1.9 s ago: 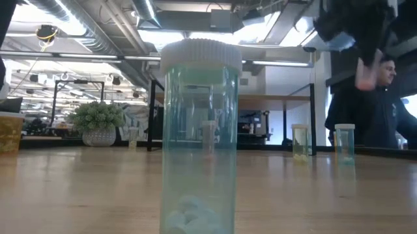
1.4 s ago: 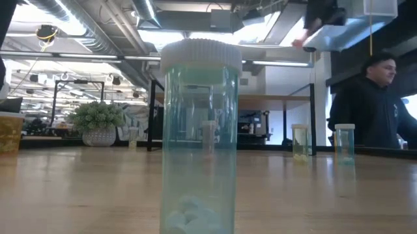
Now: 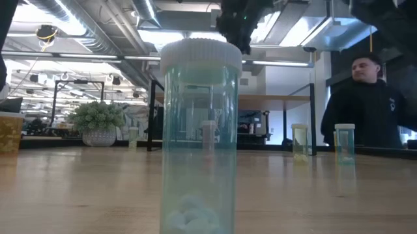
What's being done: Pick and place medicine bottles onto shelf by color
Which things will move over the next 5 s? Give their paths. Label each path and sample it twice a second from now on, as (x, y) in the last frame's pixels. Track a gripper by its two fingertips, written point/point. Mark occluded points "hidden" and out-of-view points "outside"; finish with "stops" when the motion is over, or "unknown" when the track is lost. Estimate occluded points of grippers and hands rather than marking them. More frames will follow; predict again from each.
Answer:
pink medicine bottle: hidden (246, 77) (257, 75) (245, 67) (253, 74) (262, 83) (267, 86) (272, 87) (274, 87) (276, 86) (283, 86)
robot's right gripper: (223, 64)/(225, 66) (243, 83)/(245, 85) (256, 73)/(258, 74) (241, 65)/(243, 68) (252, 72)/(255, 74) (261, 83)/(263, 85) (264, 87)/(266, 88) (271, 90)/(273, 91) (272, 90)/(275, 91) (278, 86)/(281, 87) (281, 87)/(283, 88)

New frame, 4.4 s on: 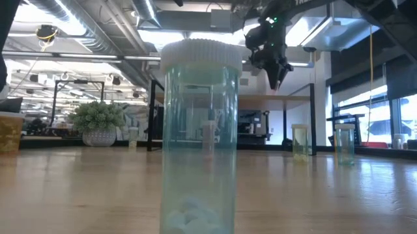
pink medicine bottle: (274, 86) (282, 86) (285, 89) (285, 89) (283, 91) stops
robot's left gripper: (183, 5)/outside (183, 5)/outside (183, 5)/outside (183, 5)/outside (183, 5)/outside (184, 5)/outside (184, 5)/outside (184, 5)/outside (182, 11)/(191, 5) (180, 11)/(188, 4) (215, 1)/outside
robot's right gripper: (273, 88)/(277, 89) (280, 87)/(283, 88) (284, 92)/(286, 93) (283, 93)/(285, 93) (281, 94)/(284, 94) (281, 94)/(284, 94) (278, 82)/(282, 83) (275, 49)/(280, 51) outside outside outside

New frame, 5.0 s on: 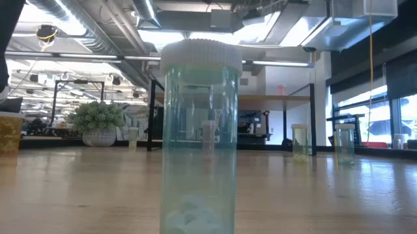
robot's left gripper: (215, 1)/outside (243, 21)/(249, 16) (263, 50)/(270, 47) (270, 68)/(277, 66) (270, 74)/(277, 72) (271, 78)/(278, 75) (273, 82)/(280, 80) (275, 87)/(282, 86) (275, 88)/(282, 87) (276, 91)/(283, 89) (278, 91)/(285, 90)

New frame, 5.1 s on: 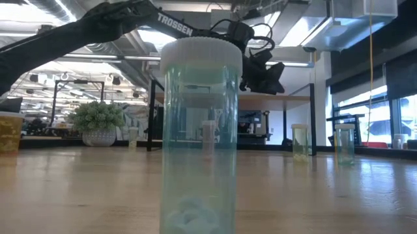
pink medicine bottle: (281, 92) (281, 92) hidden hidden hidden hidden hidden hidden hidden (279, 84) (275, 82)
robot's left gripper: (277, 91)/(284, 90) (277, 90)/(284, 88) (278, 94)/(285, 92) (279, 92)/(286, 91) (279, 92)/(285, 91) (280, 92)/(284, 91) (280, 92)/(284, 91) (280, 92)/(284, 91) (280, 91)/(284, 90) (277, 79)/(281, 78) (274, 84)/(278, 82)

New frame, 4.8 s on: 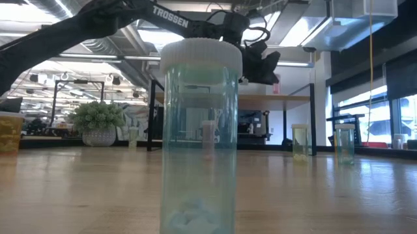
pink medicine bottle: (276, 84) (272, 80) (265, 82) (259, 74) (251, 70) (245, 67) (240, 67) hidden hidden hidden hidden
robot's left gripper: (275, 82)/(279, 81) (270, 78)/(274, 76) (264, 79)/(268, 77) (258, 73)/(262, 71) (249, 69)/(253, 67) (243, 64)/(247, 63) (237, 66)/(241, 65) (234, 67)/(238, 67) (229, 75)/(233, 75) (223, 66)/(227, 65) (223, 66)/(226, 66)

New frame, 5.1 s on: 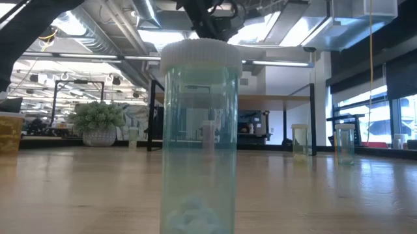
robot's left gripper: (224, 66)/(227, 65) (226, 65)/(230, 64) (226, 64)/(230, 64) (232, 60)/(236, 59) (237, 56)/(240, 54) (229, 42)/(232, 41) (229, 42)/(233, 41) (225, 50)/(228, 49) (209, 46)/(212, 44) (204, 57)/(207, 55) (203, 65)/(206, 63)

